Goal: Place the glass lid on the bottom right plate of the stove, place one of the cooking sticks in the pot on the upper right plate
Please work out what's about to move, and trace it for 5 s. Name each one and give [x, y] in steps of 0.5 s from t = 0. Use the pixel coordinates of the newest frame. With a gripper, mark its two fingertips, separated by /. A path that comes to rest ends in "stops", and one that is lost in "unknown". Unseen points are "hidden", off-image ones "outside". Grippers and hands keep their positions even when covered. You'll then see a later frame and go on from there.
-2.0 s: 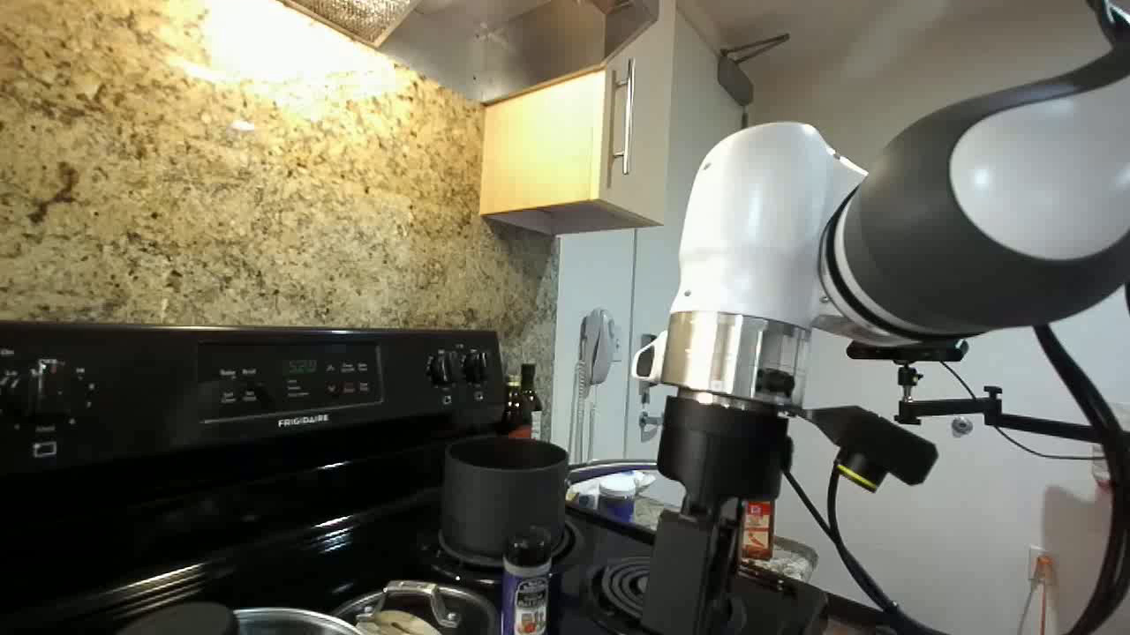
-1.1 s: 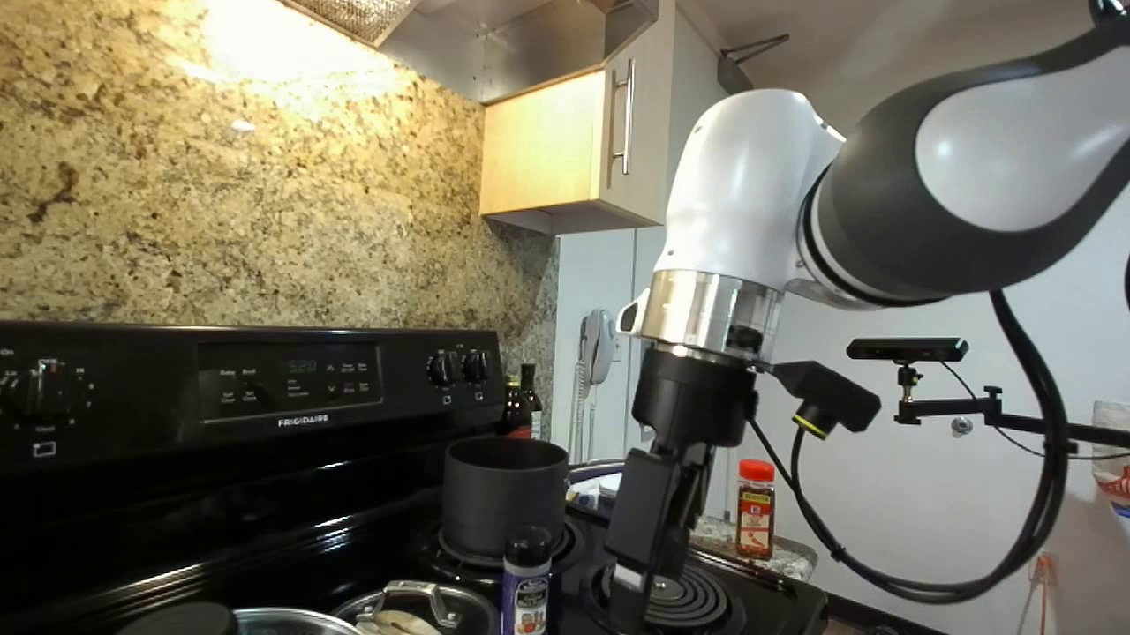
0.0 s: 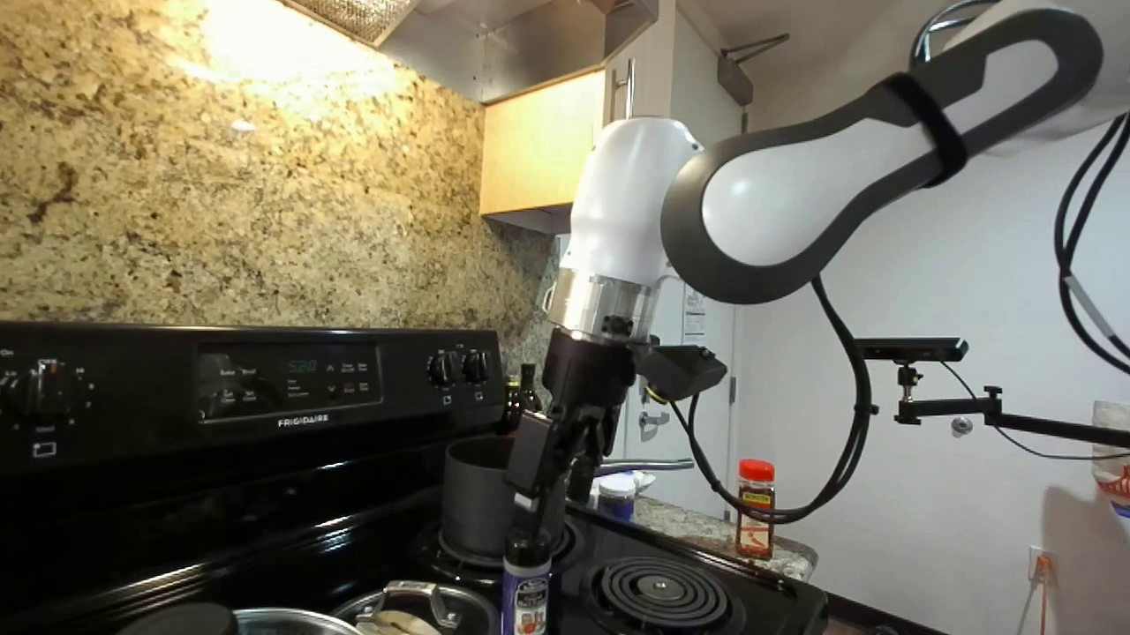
glass lid: [413, 616] [413, 616] [413, 616] [413, 616] [413, 616] [413, 616] [413, 616] [413, 616] [408, 610] [400, 600] [381, 533]
gripper: [576, 501]/[527, 533] [506, 488]/[452, 527] [479, 489]/[421, 531] [457, 492]/[398, 532] [453, 505]/[397, 547] [432, 542]/[375, 588] [435, 556]/[383, 602] [425, 590]/[399, 615] [420, 599]/[408, 610] [419, 575]/[407, 585] [403, 499]/[391, 507]

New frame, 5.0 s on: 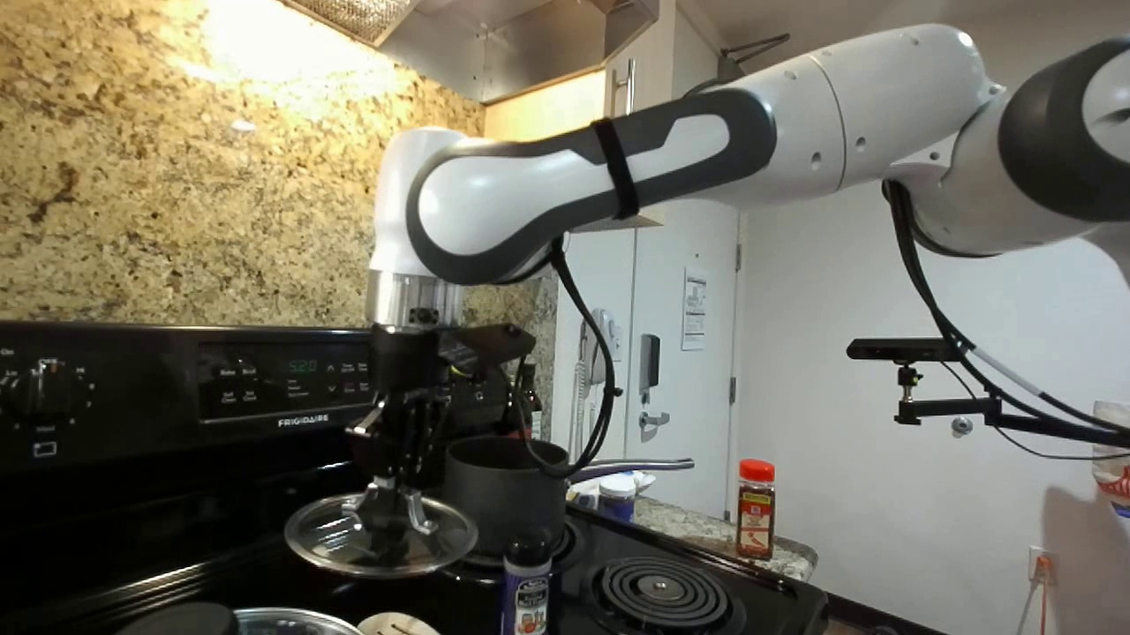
glass lid: [381, 533] [396, 442] [460, 406] [537, 428] [586, 449] [597, 457] [630, 482] [663, 507] [666, 535] [663, 549] [661, 562]
gripper: [403, 499]/[391, 507] [417, 413]/[406, 419] [479, 374]/[469, 378] [554, 408]/[545, 410] [602, 427]/[593, 429] [611, 428]/[603, 433] [666, 415]/[657, 421] [679, 468]/[670, 476] [670, 512]/[660, 518] [675, 522]/[664, 528] [668, 534]/[657, 540]

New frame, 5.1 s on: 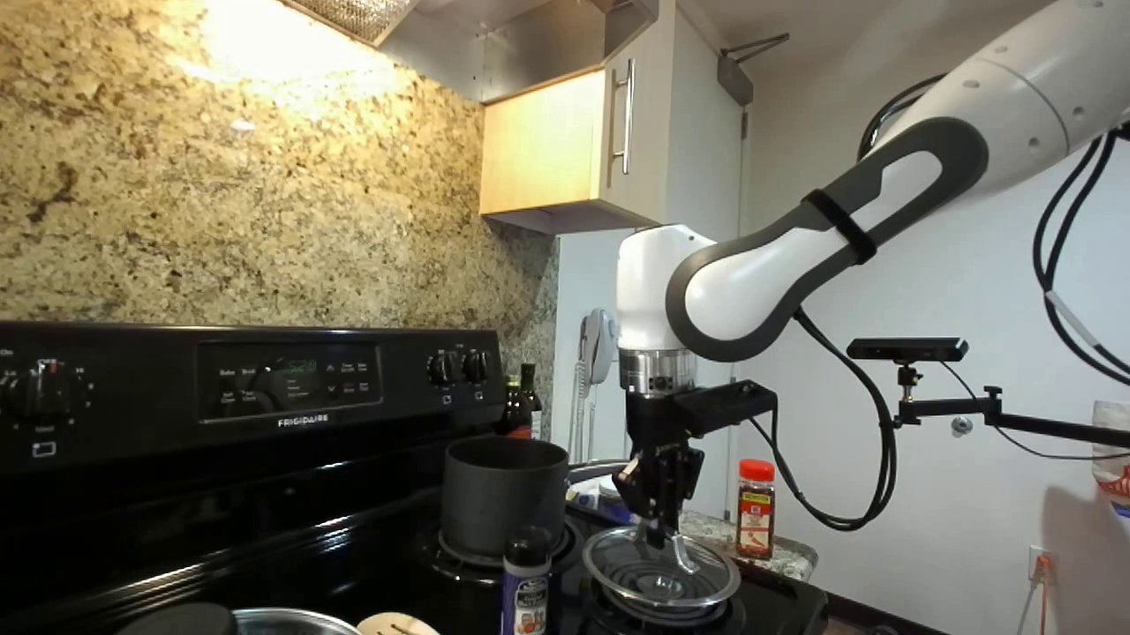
gripper: [669, 538]/[658, 544] [665, 546]/[654, 552] [665, 552]/[654, 558] [672, 548]/[649, 560] [686, 511]/[636, 534] [703, 438]/[645, 462] [688, 453]/[634, 493] [678, 473]/[637, 526] [647, 481]/[614, 523] [634, 521]/[619, 559] [636, 574]/[625, 628]

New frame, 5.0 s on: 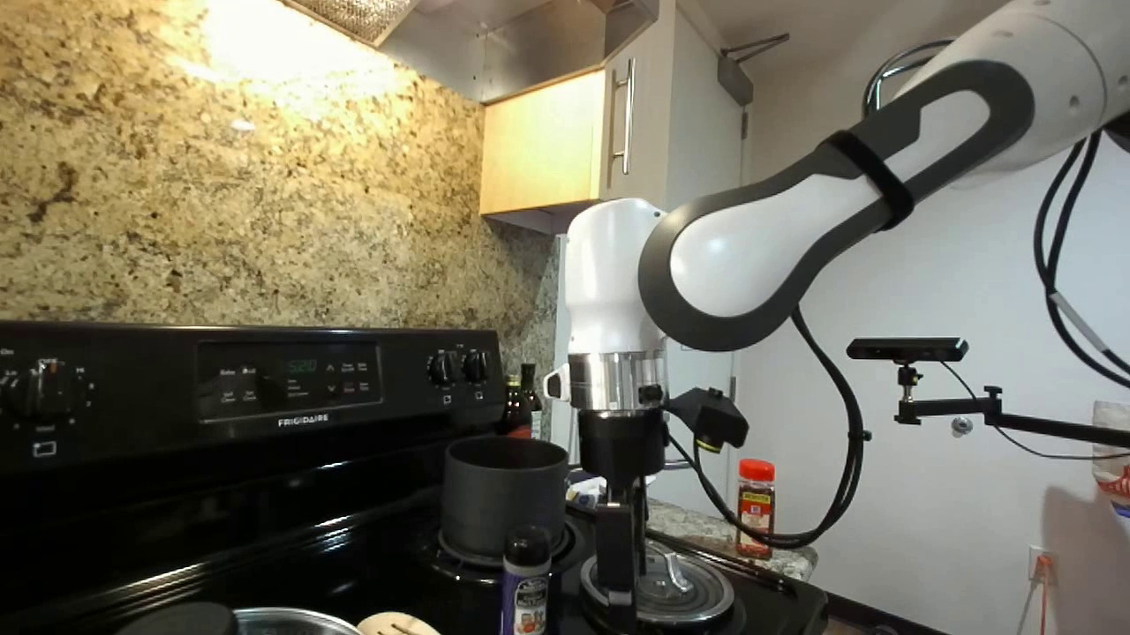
gripper: [636, 574]/[625, 628] outside outside outside outside outside outside outside outside outside outside

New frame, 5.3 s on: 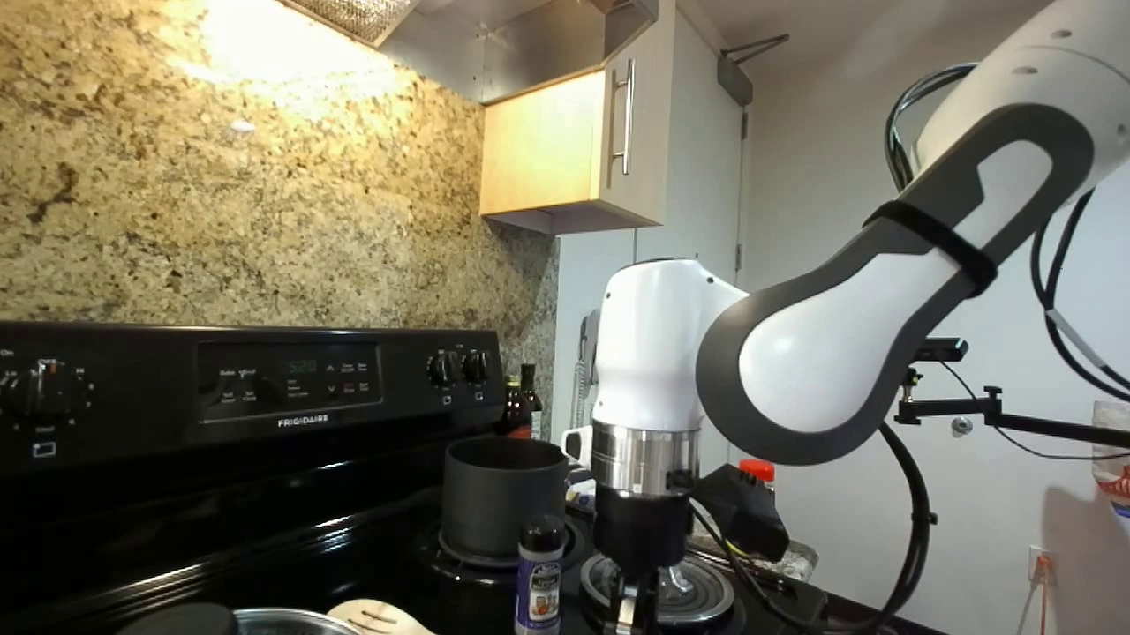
slotted wooden spoon: [388, 623] [439, 565] [436, 471] [464, 443] [522, 407] [549, 405] [546, 428] [546, 442] [574, 422] [607, 441] [604, 443]
gripper: outside [588, 606]/[582, 626] [584, 497]/[578, 512] [590, 477]/[584, 490] [658, 398]/[652, 406] [664, 402]/[657, 409] [662, 432]/[655, 438] [652, 431]/[643, 437] [664, 415]/[649, 420] [710, 423]/[695, 431] [710, 424]/[695, 432]

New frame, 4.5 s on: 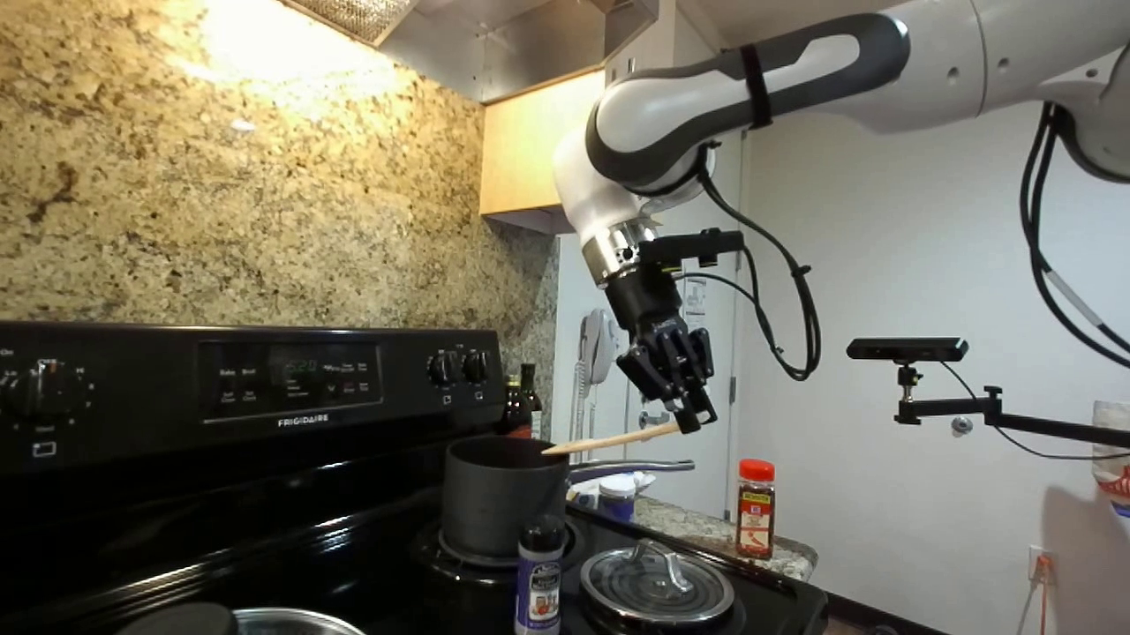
slotted wooden spoon: [607, 441] [604, 443] [579, 425] [569, 448] [569, 450] [572, 446] [572, 444] [569, 442] [565, 441] [550, 454] [537, 466]
gripper: [709, 422]/[694, 430] [710, 424]/[696, 432] [688, 403]/[674, 411] [670, 409]/[658, 418] [664, 406]/[651, 414] [674, 391]/[662, 399] [664, 392]/[651, 399] [657, 392]/[644, 400] [657, 392]/[643, 401] [639, 415]/[625, 424] [621, 425]/[597, 439]

